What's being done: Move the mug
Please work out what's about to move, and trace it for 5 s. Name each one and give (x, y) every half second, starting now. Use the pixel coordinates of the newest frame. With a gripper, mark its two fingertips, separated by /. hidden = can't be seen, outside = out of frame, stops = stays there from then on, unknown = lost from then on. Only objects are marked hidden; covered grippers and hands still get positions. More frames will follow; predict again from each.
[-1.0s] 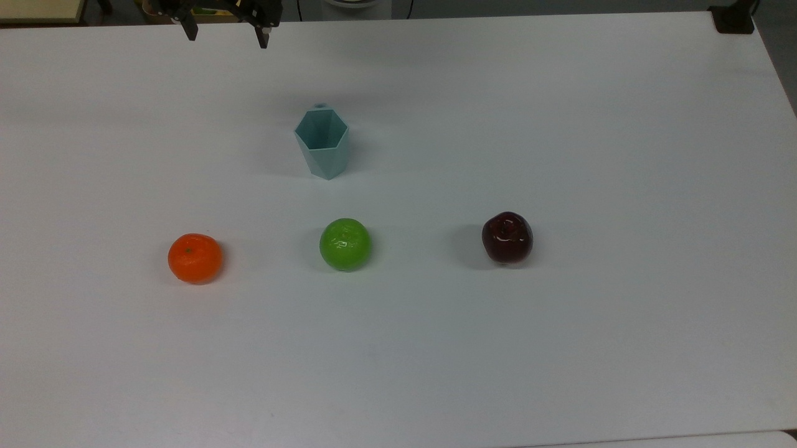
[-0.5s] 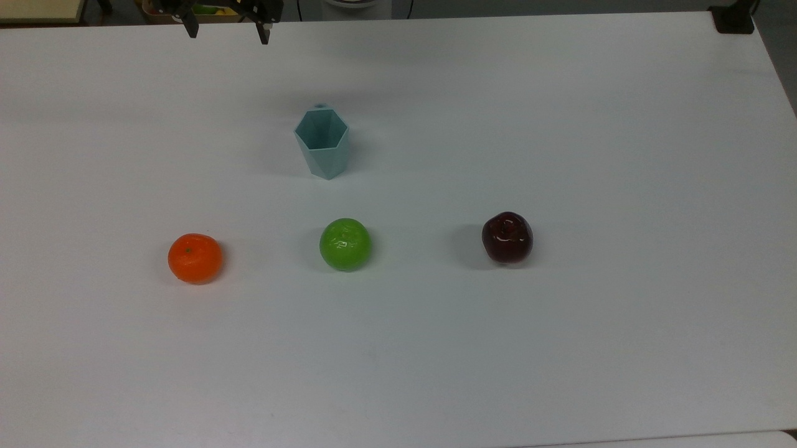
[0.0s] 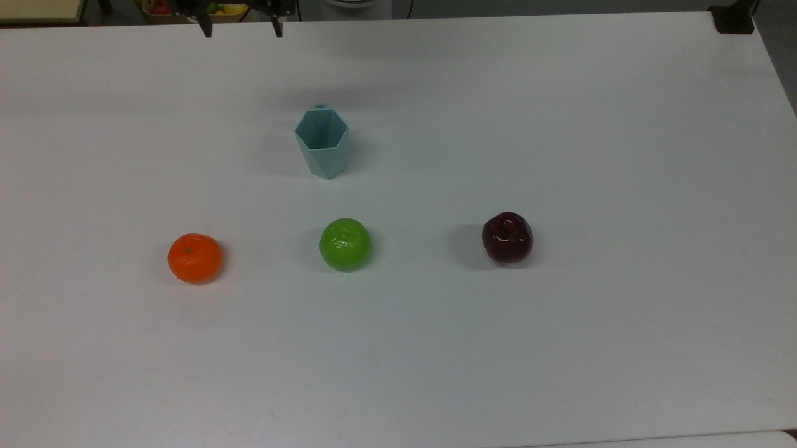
teal hexagonal mug: (323, 142) (323, 142) (323, 142) (323, 142) (323, 142) (328, 147) (328, 148) (343, 131) (458, 94) (514, 123) (516, 152)
gripper: (214, 35)/(278, 34) (254, 77)/(312, 73) (279, 93)/(330, 86) (301, 110)/(345, 104) (311, 114)/(340, 111) (319, 114)/(332, 113) (318, 114)/(331, 113) (319, 103)/(333, 100) (417, 71)/(429, 63) (476, 99)/(485, 90) (480, 142)/(488, 134)

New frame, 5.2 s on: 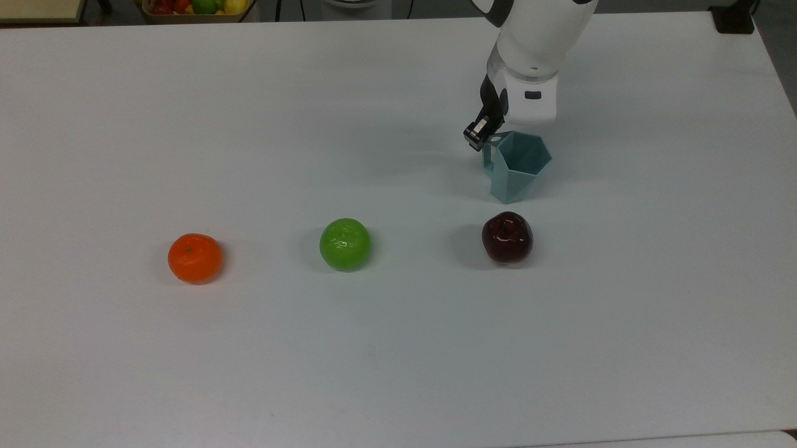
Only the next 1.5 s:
gripper: (477, 145)/(485, 137) (471, 154)/(496, 128) (432, 116)/(476, 91) (291, 53)/(354, 47)

